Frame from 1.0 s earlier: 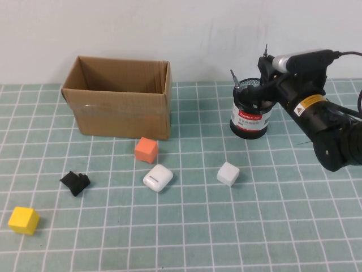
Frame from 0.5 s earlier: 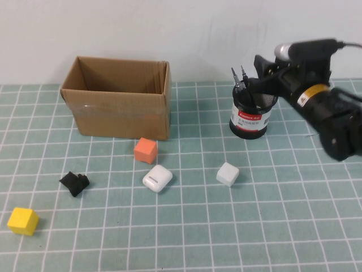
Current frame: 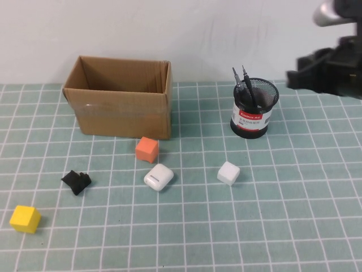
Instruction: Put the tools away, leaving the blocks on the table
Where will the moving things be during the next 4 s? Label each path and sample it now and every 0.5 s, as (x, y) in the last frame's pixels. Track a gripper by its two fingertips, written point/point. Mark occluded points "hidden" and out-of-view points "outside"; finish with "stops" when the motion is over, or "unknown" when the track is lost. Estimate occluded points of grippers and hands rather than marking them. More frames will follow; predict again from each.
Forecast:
robot's right gripper: (300, 62)/(302, 62) outside outside outside outside stops

